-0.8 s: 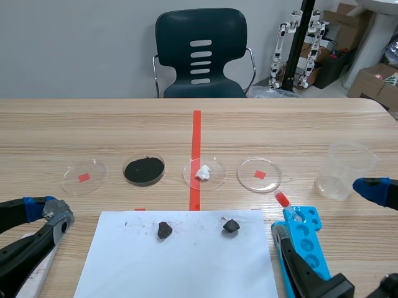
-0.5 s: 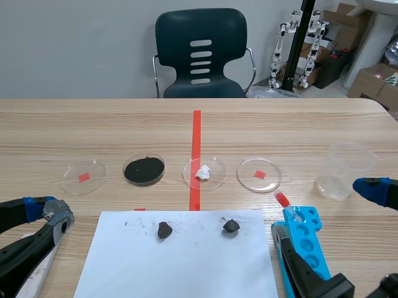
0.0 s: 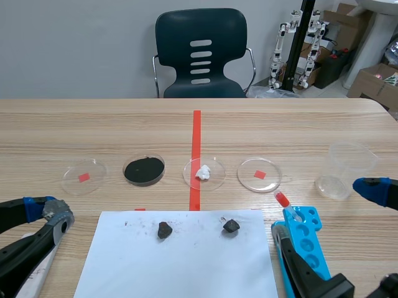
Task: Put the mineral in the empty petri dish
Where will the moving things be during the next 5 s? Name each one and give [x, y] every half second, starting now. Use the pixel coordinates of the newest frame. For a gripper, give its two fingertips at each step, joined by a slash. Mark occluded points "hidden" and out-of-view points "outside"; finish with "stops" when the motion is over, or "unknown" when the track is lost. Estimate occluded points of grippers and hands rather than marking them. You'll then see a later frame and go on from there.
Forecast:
small dark rock: [53, 209] [56, 208] [76, 167] [89, 152] hidden hidden hidden hidden hidden hidden hidden
robot's left gripper: [56, 209]/[64, 216] [56, 209]/[64, 216] [79, 167]/[87, 172] [89, 149]/[96, 150] [80, 155]/[86, 155] [78, 167]/[84, 167] [84, 169]/[90, 169] [84, 165]/[90, 165] [82, 173]/[88, 172] [81, 172]/[88, 172] [70, 173]/[91, 171]

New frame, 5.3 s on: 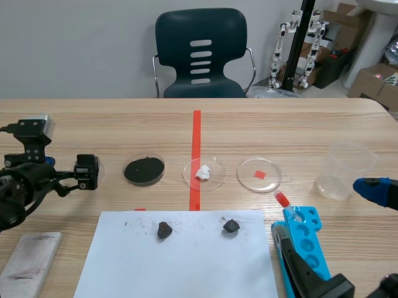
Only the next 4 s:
robot's left gripper: [57, 164]/[94, 162] [50, 145]/[97, 153] [50, 159]/[101, 178] [45, 150]/[96, 166] stops

